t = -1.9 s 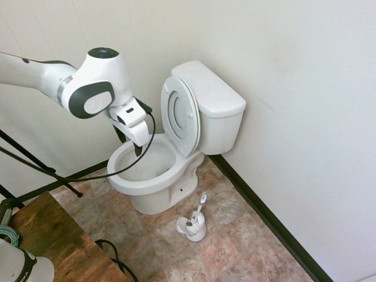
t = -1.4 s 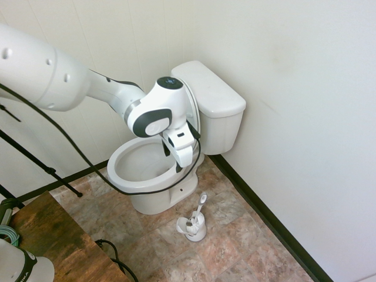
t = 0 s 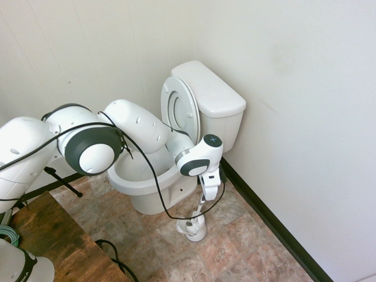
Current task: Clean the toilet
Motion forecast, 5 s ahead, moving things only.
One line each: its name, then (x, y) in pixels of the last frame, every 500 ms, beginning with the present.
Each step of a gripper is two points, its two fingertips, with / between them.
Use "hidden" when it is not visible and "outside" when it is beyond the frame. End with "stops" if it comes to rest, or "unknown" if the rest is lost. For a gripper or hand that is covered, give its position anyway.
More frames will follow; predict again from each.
white toilet brush: (196, 214) (196, 214) (196, 214) (196, 214) (196, 214) (196, 213) (196, 213) (195, 212) (196, 207) (182, 185) (161, 158)
robot gripper: (199, 185)/(204, 200) (202, 190)/(208, 205) (203, 192)/(209, 206) (201, 193)/(208, 206) (202, 194)/(206, 204) (203, 197)/(205, 201) (200, 196)/(202, 201) (196, 195)/(199, 200) (192, 189)/(195, 194) (173, 164)/(176, 170) (149, 138)/(152, 143)

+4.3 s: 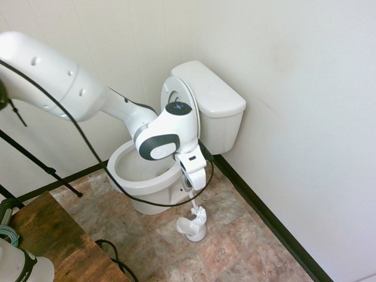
white toilet brush: (194, 201) (169, 167) (153, 150) (144, 142) (147, 145) (151, 149) (145, 153) (141, 164) (153, 166) (164, 157) (163, 150)
robot gripper: (186, 182)/(189, 187) (157, 145)/(161, 150) (141, 132)/(144, 136) (132, 125)/(135, 129) (136, 128)/(139, 132) (140, 131)/(143, 135) (134, 138)/(137, 142) (130, 152)/(133, 156) (144, 154)/(147, 159) (161, 144)/(164, 148) (161, 133)/(164, 137)

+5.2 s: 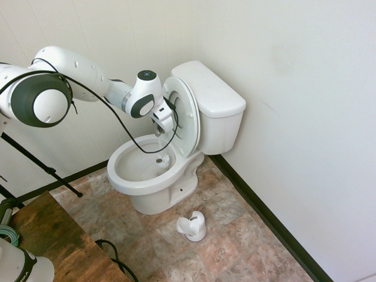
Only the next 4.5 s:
white toilet brush: (162, 147) (159, 144) (154, 140) (180, 154) (191, 179) (191, 196) (190, 203) (195, 207) (198, 211) (199, 213)
robot gripper: (159, 129)/(162, 133) (155, 125)/(158, 129) (148, 121)/(151, 126) (174, 138)/(177, 144) (187, 160)/(190, 166) (191, 174)/(194, 180) (194, 183)/(197, 188) (203, 189)/(205, 194) (207, 194)/(209, 199) (207, 196)/(209, 200)

